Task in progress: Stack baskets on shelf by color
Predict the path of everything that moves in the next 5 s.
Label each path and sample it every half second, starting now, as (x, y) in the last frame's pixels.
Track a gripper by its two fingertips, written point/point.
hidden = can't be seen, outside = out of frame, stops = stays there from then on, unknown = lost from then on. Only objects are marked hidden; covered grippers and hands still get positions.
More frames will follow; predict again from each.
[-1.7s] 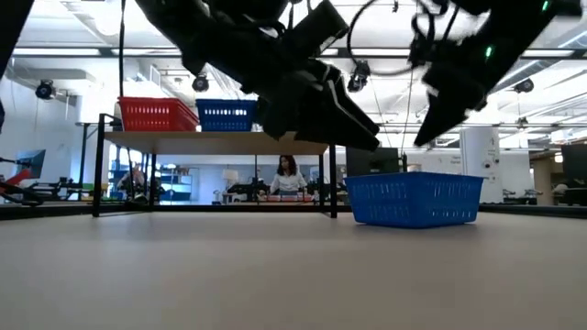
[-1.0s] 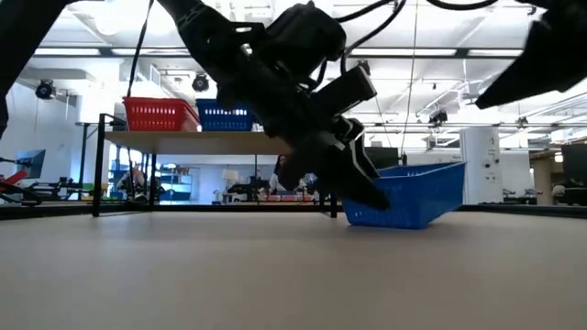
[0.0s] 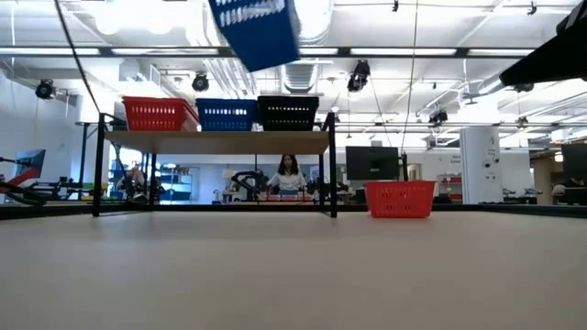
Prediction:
blue plastic basket: (254, 26) (233, 80) (229, 99) (228, 109) (225, 112) (224, 113) (224, 113) (222, 112) stops
robot's left gripper: outside (237, 57)/(237, 57) (236, 73)/(236, 74) (232, 76)/(232, 79) (227, 95)/(228, 97) (227, 82)/(228, 83) (225, 107)/(226, 107) (221, 100)/(221, 99) (220, 83)/(219, 81) (165, 69)/(169, 69) (168, 100)/(171, 101)
robot's right gripper: (510, 80)/(510, 80) (504, 72)/(504, 72) (504, 72)/(504, 72) (504, 72)/(504, 72) (499, 68)/(499, 68) (499, 69)/(499, 69) (499, 68)/(499, 68) (499, 68)/(499, 68) (499, 68)/(499, 68) (496, 65)/(496, 65) (494, 61)/(494, 61)

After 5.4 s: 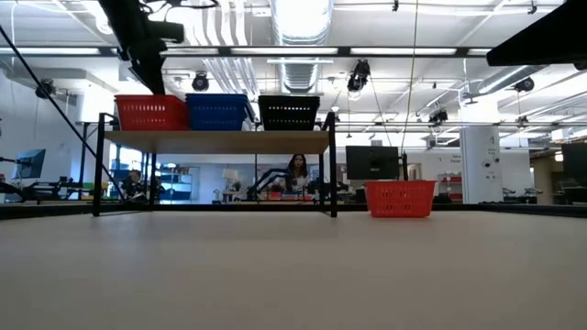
blue plastic basket: (218, 111) (218, 111) (236, 110) (236, 110) (229, 111) (224, 111) (219, 110) (214, 110) stops
blue plastic basket: (218, 115) (218, 115) (236, 114) (236, 114) (229, 114) (224, 114) (219, 114) (214, 114) stops
red plastic basket: (152, 113) (152, 113) (171, 112) (171, 112) (164, 112) (159, 112) (155, 112) (152, 113) stops
black plastic basket: (288, 114) (288, 114) (296, 113) (296, 113) (289, 113) (283, 113) (279, 112) (275, 111) stops
red plastic basket: (400, 199) (400, 199) (400, 199) (400, 199) (400, 199) (400, 199) (400, 199) (400, 199) (400, 199) (393, 192) (276, 199)
robot's left gripper: (160, 97)/(162, 98) (176, 99)/(179, 100) (196, 103)/(199, 104) (195, 92)/(197, 93) (184, 100)/(186, 101) (180, 105)/(182, 106) (171, 81)/(174, 81) (186, 45)/(185, 42) (217, 32)/(213, 30) outside outside
robot's right gripper: (494, 61)/(494, 61) (494, 61)/(494, 61) (494, 61)/(494, 61) (418, 80)/(418, 80) (352, 93)/(352, 93) (309, 104)/(309, 104) (328, 80)/(328, 80) (420, 120)/(420, 120) (405, 168)/(403, 165) (400, 180)/(400, 180) (314, 174)/(314, 174)

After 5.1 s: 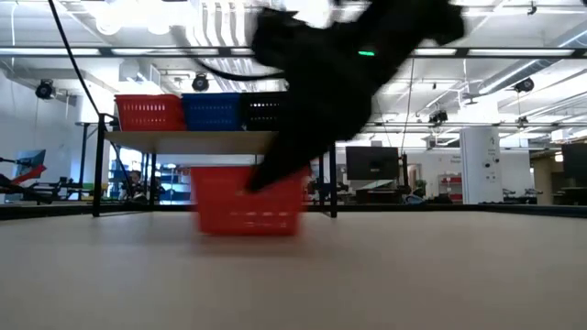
red plastic basket: (249, 201) (138, 199) (121, 198) (121, 199) (121, 199) (121, 199) (114, 121) (150, 24) (157, 72) (153, 90) (150, 109)
robot's left gripper: outside (48, 3)/outside (68, 49)/(51, 42) (125, 116)/(104, 114) (130, 164)/(114, 172) (130, 192)/(126, 196) (108, 114)/(108, 114) (145, 7)/(145, 7) (154, 61)/(154, 61) (153, 78)/(153, 78) (155, 77)/(149, 77)
robot's right gripper: (270, 184)/(270, 184) (123, 160)/(126, 159) (225, 132)/(232, 129) (339, 119)/(339, 121) (344, 126)/(344, 128) stops

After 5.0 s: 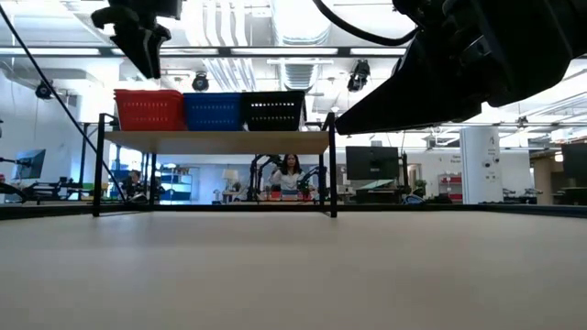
red plastic basket: (150, 113) (153, 113) (165, 115) (165, 115) (161, 115) (152, 114) stops
red plastic basket: (150, 109) (152, 109) (165, 111) (165, 111) (161, 111) (152, 110) (148, 110) stops
robot's left gripper: (155, 77)/(149, 77) (173, 107)/(173, 107) (199, 108)/(199, 108) (180, 97)/(180, 97) (175, 104)/(175, 104) (172, 103)/(172, 103) (172, 103)/(172, 103) (174, 89)/(174, 89) (200, 99)/(200, 99) (206, 97)/(206, 97) (202, 74)/(202, 74)
robot's right gripper: (343, 125)/(343, 127) (338, 118)/(338, 120) (338, 118)/(338, 120) (342, 74)/(343, 75) (331, 100)/(331, 100) (300, 113)/(300, 113) (307, 114)/(307, 114) (316, 98)/(316, 98) (317, 67)/(317, 67) (318, 95)/(318, 95) (309, 114)/(309, 114)

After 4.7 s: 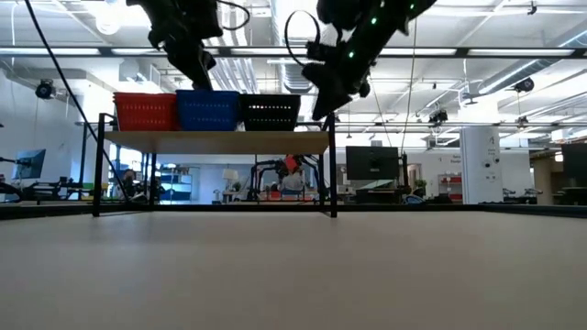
robot's left gripper: (208, 91)/(208, 91) (199, 53)/(199, 53) (181, 28)/(181, 28) (171, 22)/(171, 22) (179, 10)/(179, 10) (173, 36)/(173, 36) (156, 72)/(156, 72) (156, 105)/(156, 105) (157, 112)/(157, 112) (157, 126)/(157, 126) (157, 135)/(157, 135)
robot's right gripper: (319, 111)/(319, 111) (306, 110)/(306, 110) (314, 97)/(314, 97) (390, 65)/(390, 65) (481, 67)/(481, 67) (497, 66)/(497, 66) (497, 69)/(497, 69) (480, 102)/(480, 102) (462, 93)/(462, 93) (459, 100)/(459, 100) (458, 102)/(458, 102)

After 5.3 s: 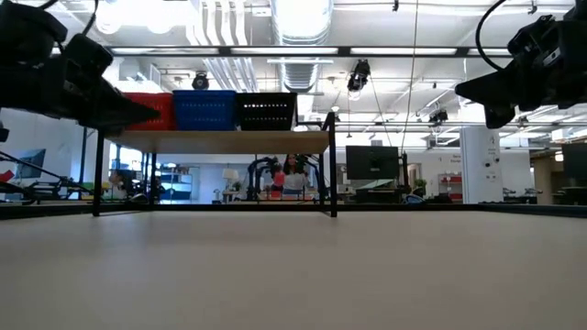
robot's left gripper: (157, 128)/(157, 128) (151, 82)/(151, 82) (152, 85)/(152, 85) stops

